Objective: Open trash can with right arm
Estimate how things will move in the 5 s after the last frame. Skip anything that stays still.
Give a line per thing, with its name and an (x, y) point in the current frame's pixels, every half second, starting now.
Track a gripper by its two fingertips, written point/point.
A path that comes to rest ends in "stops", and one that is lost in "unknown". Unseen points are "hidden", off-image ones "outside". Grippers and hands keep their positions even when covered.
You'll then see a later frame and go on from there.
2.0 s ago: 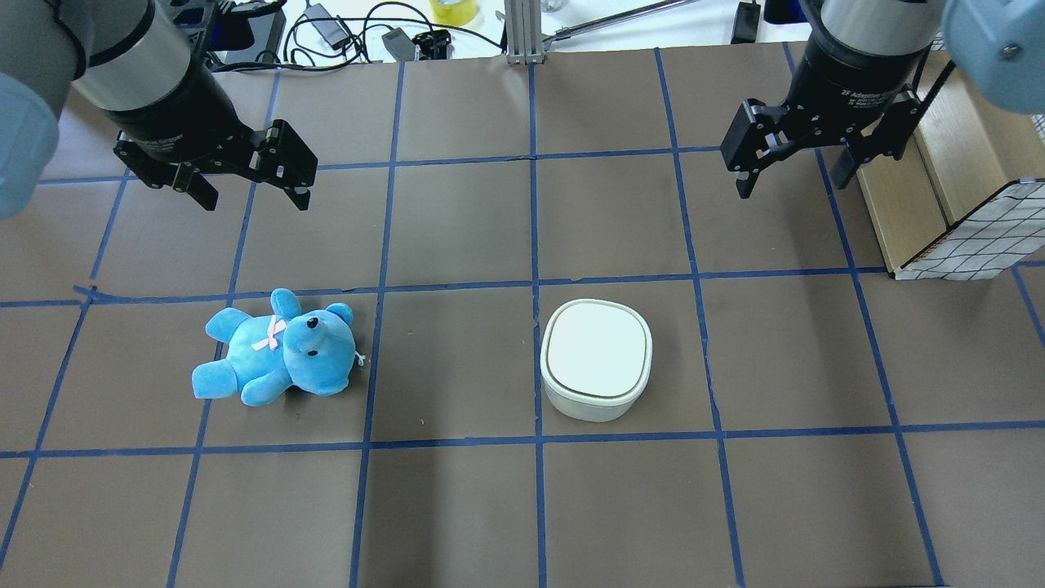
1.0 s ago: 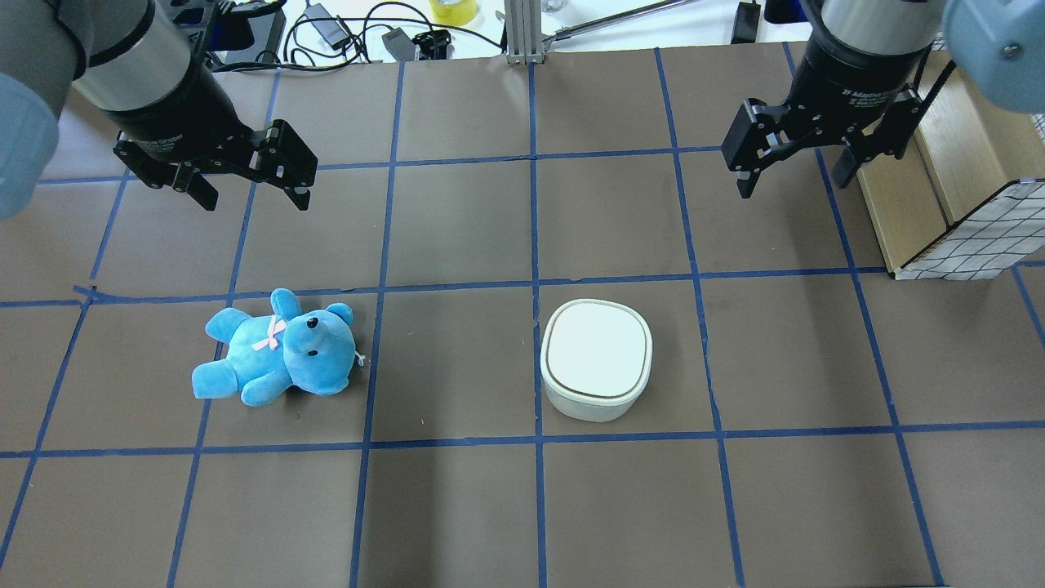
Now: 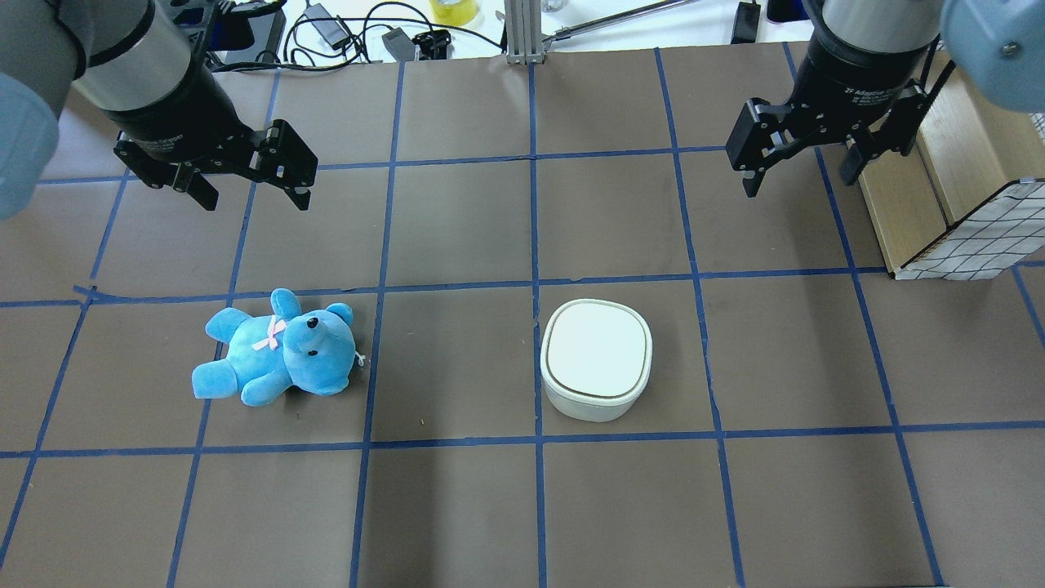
robot's right gripper: (751, 189)/(841, 179) (649, 186)/(734, 180) (625, 244)/(650, 245) (618, 303)/(618, 303) (614, 305)/(614, 305) (616, 317)/(616, 317) (618, 333)/(619, 333) (620, 345)/(620, 345) stops

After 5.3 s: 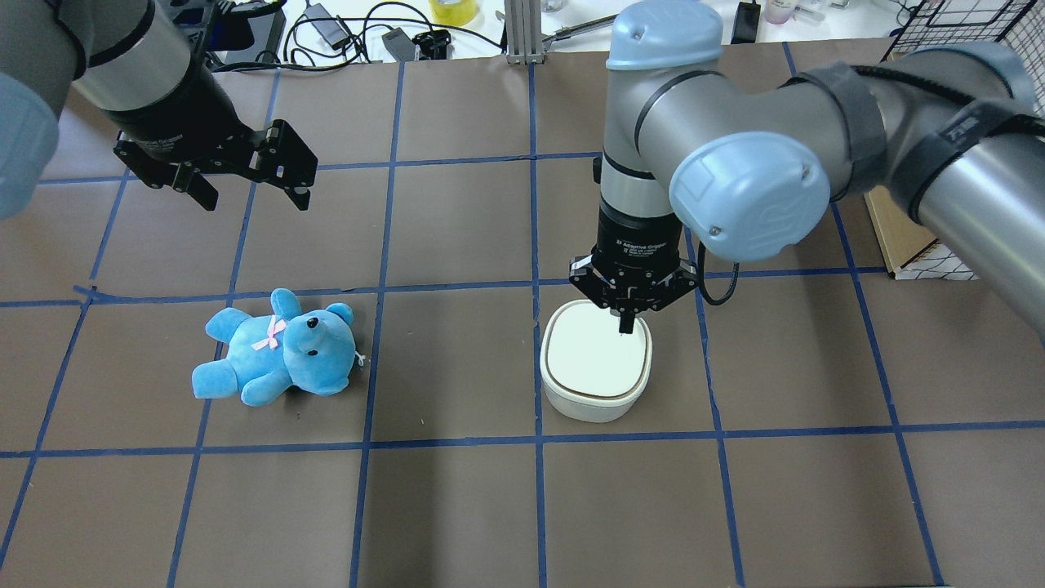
robot's right gripper: (627, 327)/(627, 327) (636, 275)/(647, 276) (655, 204)/(733, 206) (700, 165)/(786, 157) (739, 139)/(821, 127) (771, 142)/(860, 129) (775, 162)/(866, 150) (788, 167)/(882, 156) (799, 172)/(893, 162) (758, 179)/(847, 174) (735, 184)/(823, 178)

